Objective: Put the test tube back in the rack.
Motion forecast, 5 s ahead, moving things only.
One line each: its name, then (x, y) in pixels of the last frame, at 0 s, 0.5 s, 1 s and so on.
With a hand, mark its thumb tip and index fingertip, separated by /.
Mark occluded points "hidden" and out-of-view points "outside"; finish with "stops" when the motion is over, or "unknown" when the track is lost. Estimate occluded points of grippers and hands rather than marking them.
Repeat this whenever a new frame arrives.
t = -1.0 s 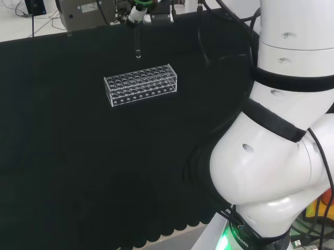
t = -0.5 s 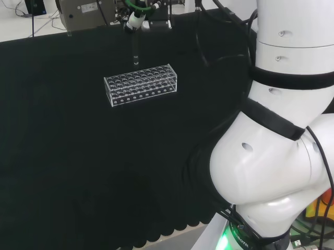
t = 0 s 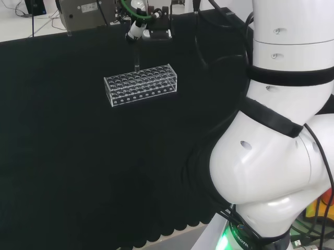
clear glass test tube: (136, 54) (135, 57) (137, 59) (138, 61) (138, 62) (137, 65) (137, 68) (137, 74) (137, 77) stops
five-fingered robot hand: (131, 40)/(137, 36) (130, 43)/(136, 40) (131, 44)/(137, 41) (132, 45)/(139, 43) (132, 47)/(138, 44) (132, 49)/(138, 47) (131, 52)/(138, 50) (131, 58)/(138, 55) (131, 62)/(138, 59) (131, 64)/(139, 61) (130, 64)/(141, 63)

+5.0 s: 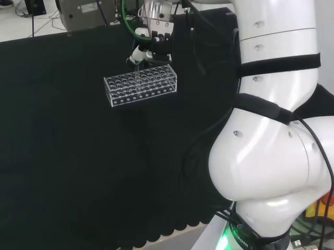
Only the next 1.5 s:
five-fingered robot hand: (130, 64)/(141, 63) (129, 56)/(139, 54) (128, 49)/(136, 45) (127, 44)/(135, 40)

